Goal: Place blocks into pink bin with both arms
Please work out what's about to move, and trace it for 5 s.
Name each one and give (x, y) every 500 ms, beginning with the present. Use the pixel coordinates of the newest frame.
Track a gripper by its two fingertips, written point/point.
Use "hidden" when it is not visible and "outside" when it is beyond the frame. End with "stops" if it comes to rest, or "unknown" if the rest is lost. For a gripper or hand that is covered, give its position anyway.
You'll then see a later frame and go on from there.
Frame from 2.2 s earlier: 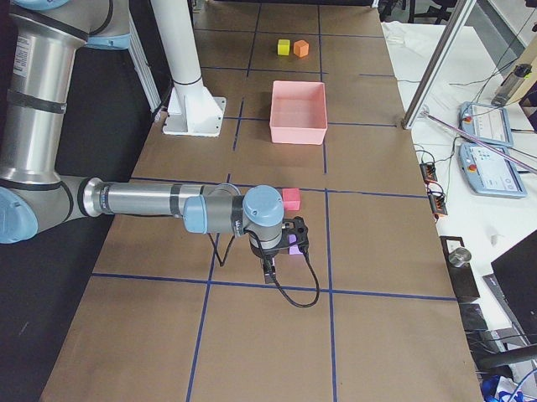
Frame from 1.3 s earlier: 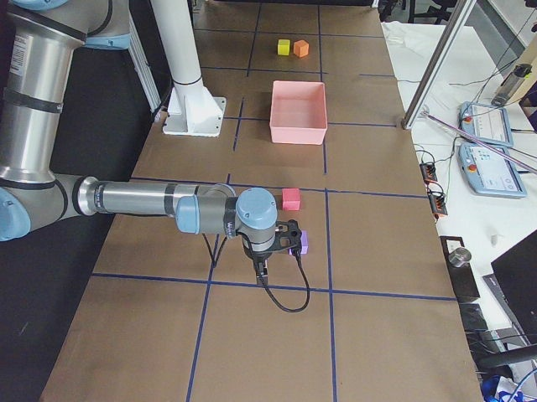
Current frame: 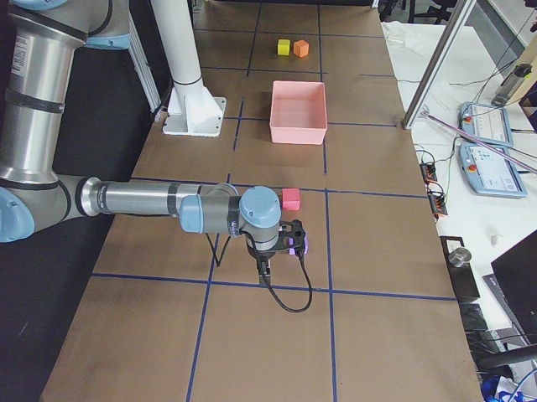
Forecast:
purple block: (298, 242) (298, 242) (298, 242) (298, 242) (298, 242) (298, 242) (298, 242) (299, 208) (301, 173) (299, 153) (296, 134)
robot's left gripper: outside outside outside outside outside outside outside outside outside outside/(296, 2) (301, 7)/(297, 14)
robot's right gripper: (263, 248)/(266, 277) (271, 244)/(277, 272) (294, 231)/(301, 256) (307, 219)/(313, 242) (305, 221)/(310, 244) (302, 225)/(306, 246) (299, 233)/(303, 253) (301, 223)/(304, 236) (303, 165)/(306, 177) (294, 117)/(294, 128) (289, 102)/(288, 112)

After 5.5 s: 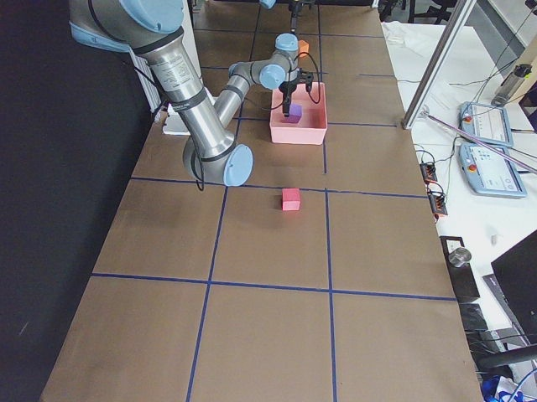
yellow block: hidden hidden hidden (284, 50) (287, 61) (289, 72) (290, 82) (288, 90) (285, 97) (284, 102) (284, 102)
robot's left gripper: (294, 27)/(293, 34) (287, 36)/(288, 44) (284, 42)/(283, 50) (285, 46)/(284, 51) (289, 49)/(289, 52) (290, 71)/(290, 73) (290, 89)/(290, 92) (289, 84)/(290, 88) (289, 82)/(289, 86) (289, 79)/(289, 83) (293, 67)/(294, 70)
robot's right gripper: (289, 101)/(287, 116) (284, 100)/(282, 116) (283, 103)/(281, 119) (284, 106)/(282, 121) (284, 121)/(279, 138) (288, 141)/(284, 158) (289, 165)/(289, 182) (293, 178)/(297, 196) (295, 185)/(299, 204) (293, 185)/(297, 204) (288, 190)/(291, 208)

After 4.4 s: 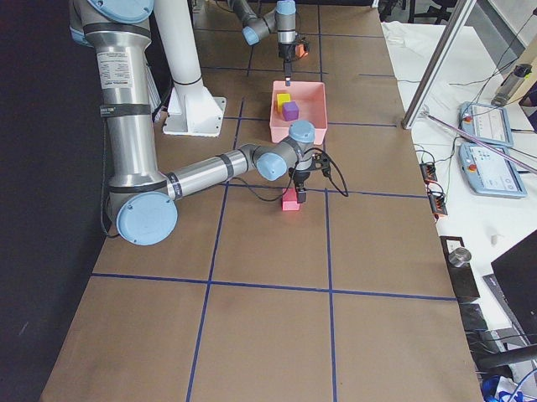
red block: (290, 199) (291, 197) (292, 192) (292, 168) (291, 133) (291, 110) (292, 115) (294, 120) stops
robot's left gripper: (289, 81)/(289, 85) (291, 71)/(292, 74) (297, 58)/(296, 62) (301, 41)/(297, 48) (311, 27)/(306, 36) (314, 26)/(308, 34) (311, 31)/(306, 39) (310, 35)/(301, 40) (309, 37)/(299, 42) (307, 43)/(296, 48) (306, 45)/(295, 50)
robot's right gripper: (295, 184)/(298, 202) (289, 189)/(293, 207) (288, 190)/(290, 202) (298, 140)/(298, 153) (295, 103)/(292, 115) (289, 105)/(286, 116) (287, 105)/(283, 120) (287, 101)/(283, 117) (290, 99)/(285, 116) stops

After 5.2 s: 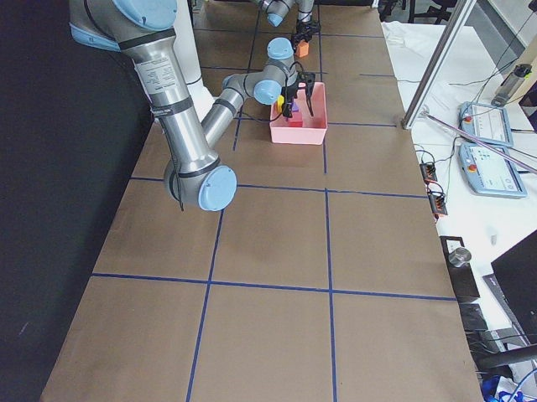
orange block: (301, 49) (304, 52) (306, 67) (306, 86) (306, 106) (306, 113) stops
robot's left gripper: (306, 47)/(295, 51) (306, 51)/(300, 54) (309, 63)/(306, 65) (298, 85)/(296, 87) (302, 83)/(297, 87) (302, 72)/(298, 76) (296, 49)/(292, 52) (296, 24)/(291, 29) outside/(291, 8) outside outside
robot's right gripper: (294, 99)/(290, 117) (294, 101)/(289, 120) (293, 116)/(289, 136) (292, 124)/(289, 144) (290, 128)/(287, 148) (289, 135)/(286, 156) (281, 163)/(281, 186) (271, 198)/(273, 223) (269, 227)/(273, 254) (262, 242)/(266, 270) (257, 245)/(261, 274)

